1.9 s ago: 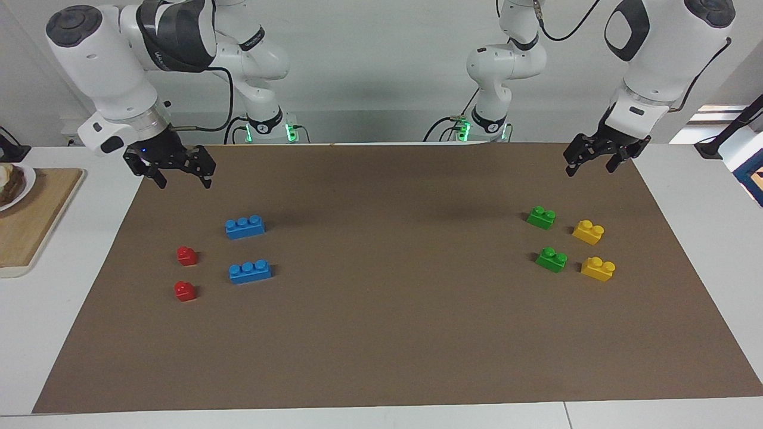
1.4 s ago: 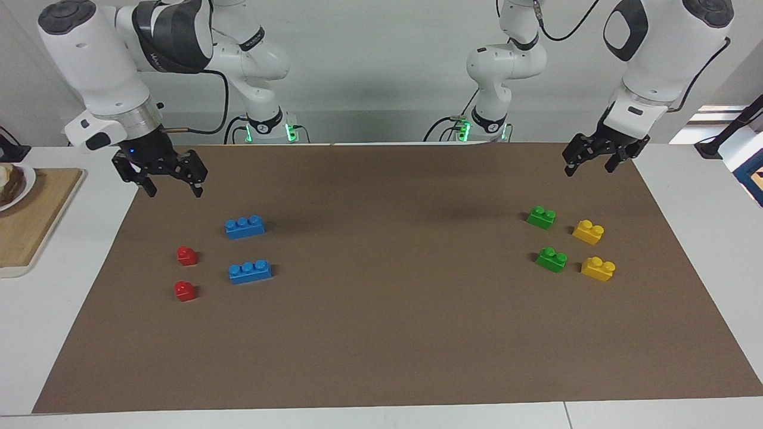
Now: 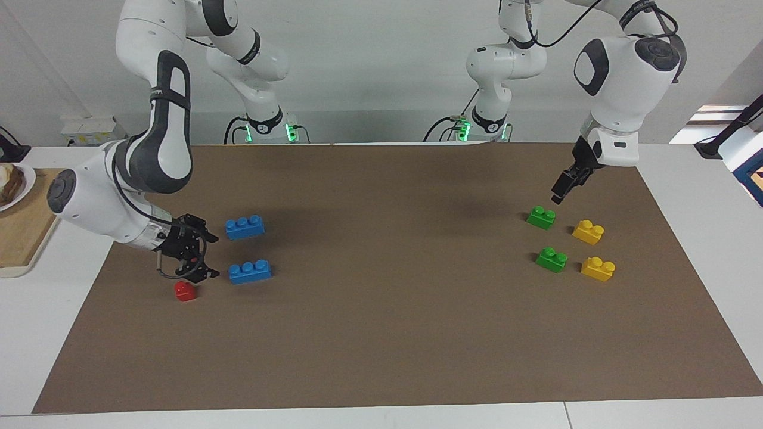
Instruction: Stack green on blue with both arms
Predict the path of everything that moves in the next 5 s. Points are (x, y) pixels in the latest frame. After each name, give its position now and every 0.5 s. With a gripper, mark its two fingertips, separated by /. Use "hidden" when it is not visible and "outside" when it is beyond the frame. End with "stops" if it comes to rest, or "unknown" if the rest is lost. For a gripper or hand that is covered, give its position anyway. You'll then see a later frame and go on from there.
long blue brick: (250, 272) (250, 272) (250, 272) (250, 272) (252, 274) (271, 275) (343, 261) (393, 251) (402, 252) (399, 255) (397, 256)
green brick: (551, 259) (551, 259) (551, 259) (551, 259) (551, 259) (551, 259) (551, 259) (544, 251) (499, 235) (449, 225) (422, 231)
robot's left gripper: (559, 201)/(579, 183) (556, 237)/(570, 216) (561, 255)/(569, 231) (565, 267)/(568, 242) (558, 275)/(560, 250) (557, 273)/(559, 253) (557, 269)/(558, 260) (554, 263)/(555, 254) (507, 245)/(507, 234) (454, 235)/(455, 224) (428, 239)/(428, 229)
robot's right gripper: (216, 242)/(217, 274) (221, 254)/(223, 286) (230, 263)/(232, 294) (237, 268)/(238, 298) (246, 278)/(248, 290) (255, 279)/(256, 290) (337, 260)/(338, 272) (388, 251)/(389, 262) stops

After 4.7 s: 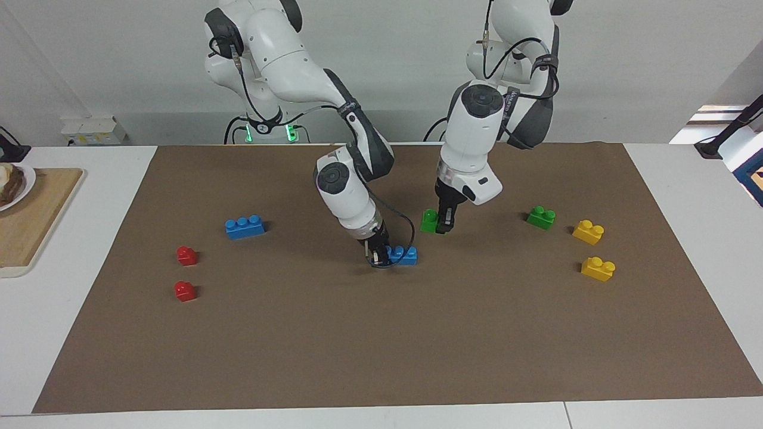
green brick: (434, 222) (416, 235) (410, 245) (404, 245) stops
robot's left gripper: (441, 233)/(441, 223) (424, 246)/(424, 237) (418, 257)/(418, 247) (410, 253)/(410, 244) (410, 256)/(410, 247) (422, 263)/(422, 240) (455, 252)/(454, 225) (502, 248)/(509, 221) (569, 238)/(592, 217) (585, 202)/(620, 192) (577, 180)/(614, 172)
robot's right gripper: (391, 255)/(391, 266) (390, 255)/(390, 266) (390, 256)/(390, 266) (390, 256)/(390, 266) (390, 255)/(390, 266) (387, 253)/(387, 269) (361, 254)/(361, 281) (302, 258)/(308, 287) (237, 245)/(263, 259) (230, 190)/(268, 192) (179, 177)/(222, 176)

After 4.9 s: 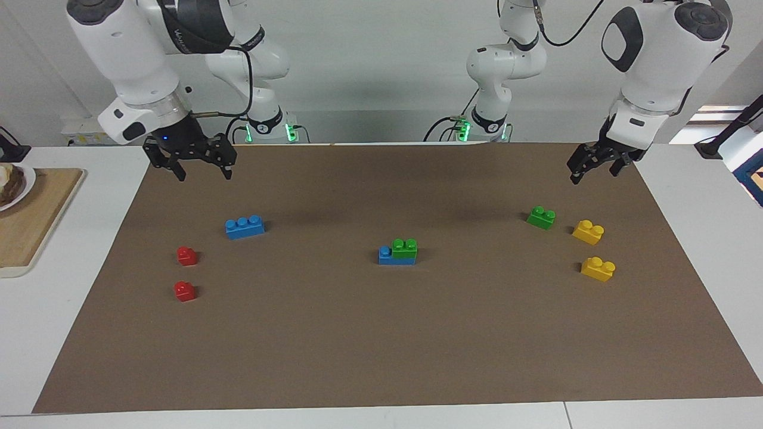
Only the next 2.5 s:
robot's right gripper: (186, 177)/(228, 176) (172, 180)/(215, 179) (170, 182)/(213, 182) stops

